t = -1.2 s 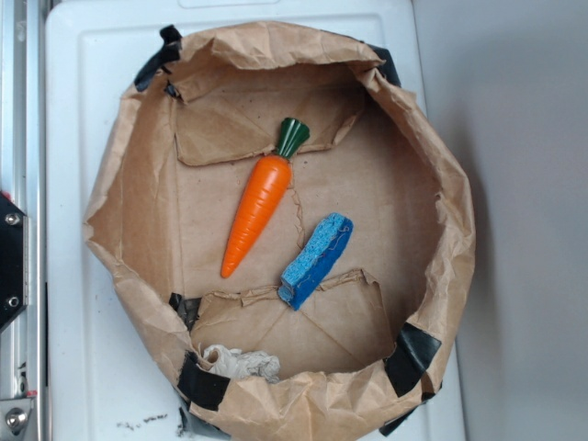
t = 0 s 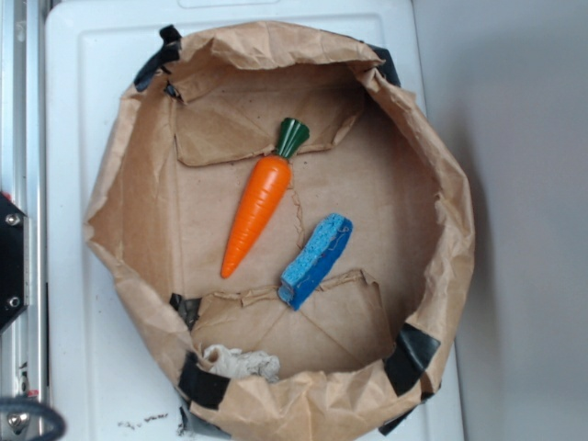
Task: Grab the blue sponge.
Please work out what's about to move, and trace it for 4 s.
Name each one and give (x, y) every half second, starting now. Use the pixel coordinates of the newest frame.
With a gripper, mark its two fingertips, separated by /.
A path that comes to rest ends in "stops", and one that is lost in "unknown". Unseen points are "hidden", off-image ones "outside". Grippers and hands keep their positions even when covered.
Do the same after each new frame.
orange toy carrot: (264, 195) (264, 195) (264, 195) hidden (264, 195) (267, 195) (273, 195) (257, 190) (189, 176)
black robot gripper: outside outside (161, 404)/(156, 243) (310, 327)/(315, 171) (305, 316)/(307, 173) (301, 312)/(299, 181) (298, 311)/(292, 192) (295, 311)/(283, 204) (290, 308)/(270, 220)

